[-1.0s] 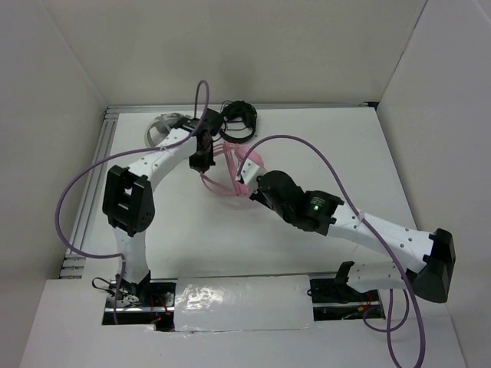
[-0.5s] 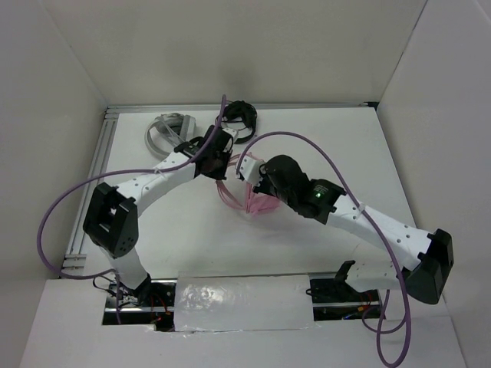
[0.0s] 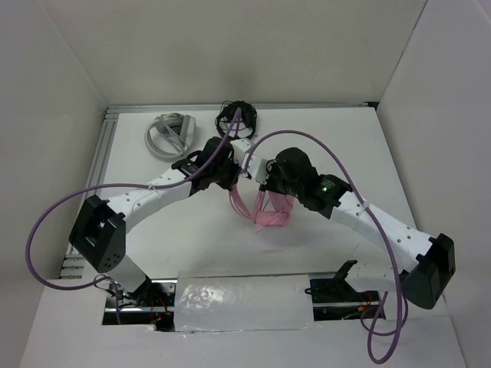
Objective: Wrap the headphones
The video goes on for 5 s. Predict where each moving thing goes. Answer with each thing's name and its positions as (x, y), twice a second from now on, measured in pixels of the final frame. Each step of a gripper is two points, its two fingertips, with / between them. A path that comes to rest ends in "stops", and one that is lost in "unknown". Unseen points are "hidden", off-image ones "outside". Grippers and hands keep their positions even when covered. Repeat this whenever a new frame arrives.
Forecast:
pink headphones with cable: (263, 200) (264, 203) (264, 204) (265, 200) (267, 196) (268, 192) stops
robot's left gripper: (236, 181)/(236, 181) (238, 182)/(238, 182) (240, 187)/(240, 187) (240, 187)/(240, 187) (239, 183)/(243, 187) (238, 177)/(250, 187) (241, 167)/(256, 181) (242, 153)/(259, 166) (241, 148)/(260, 160) (219, 139)/(243, 146) (168, 184)/(192, 174)
robot's right gripper: (271, 173)/(271, 173) (271, 177)/(272, 176) (276, 180)/(276, 179) (275, 175)/(277, 173) (277, 169)/(279, 167) (279, 162)/(281, 160) (276, 162)/(279, 159) (275, 168)/(290, 159) (274, 165)/(289, 156) (293, 142)/(314, 138) (346, 144)/(373, 156)

